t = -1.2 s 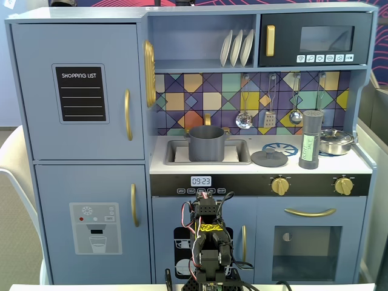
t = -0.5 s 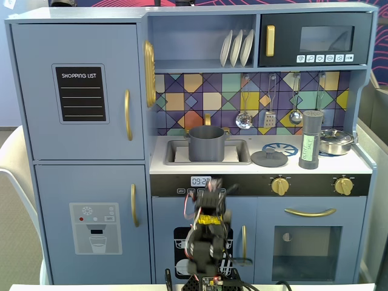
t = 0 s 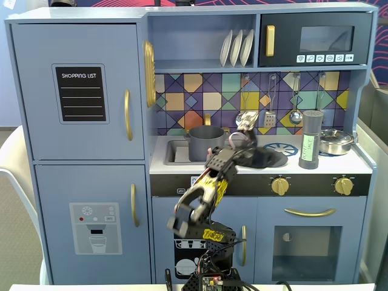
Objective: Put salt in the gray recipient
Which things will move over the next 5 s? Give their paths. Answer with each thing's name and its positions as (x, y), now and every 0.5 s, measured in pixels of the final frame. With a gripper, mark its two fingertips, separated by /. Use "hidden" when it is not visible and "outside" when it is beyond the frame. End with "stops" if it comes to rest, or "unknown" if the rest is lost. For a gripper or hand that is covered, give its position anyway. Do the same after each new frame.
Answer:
gray salt shaker with green label: (311, 139) (311, 139) (311, 139) (310, 138) (293, 131) (251, 116) (210, 102) (193, 97) (193, 99) (192, 100) (202, 98)
black robot gripper: (281, 158)/(276, 156) (305, 147)/(290, 148) (330, 136)/(304, 139) (324, 133)/(304, 136) (304, 126)/(288, 130) (261, 112)/(250, 120) (219, 98)/(212, 111) (202, 94)/(196, 108) (201, 95)/(194, 109) (201, 96)/(193, 109) (209, 92)/(202, 107)

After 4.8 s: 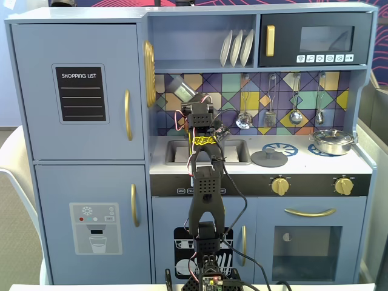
gray salt shaker with green label: (193, 99) (226, 97) (287, 107) (298, 128) (302, 133) (307, 137) (309, 139) stops
black robot gripper: (201, 96)/(193, 109) (233, 91)/(225, 104) (298, 104)/(281, 104) (310, 122)/(291, 123) (314, 127)/(296, 128) (319, 131)/(300, 133) (320, 134)/(302, 136) (316, 137)/(301, 139) (258, 148)/(249, 149) (211, 180)/(207, 180) (210, 208)/(206, 208)

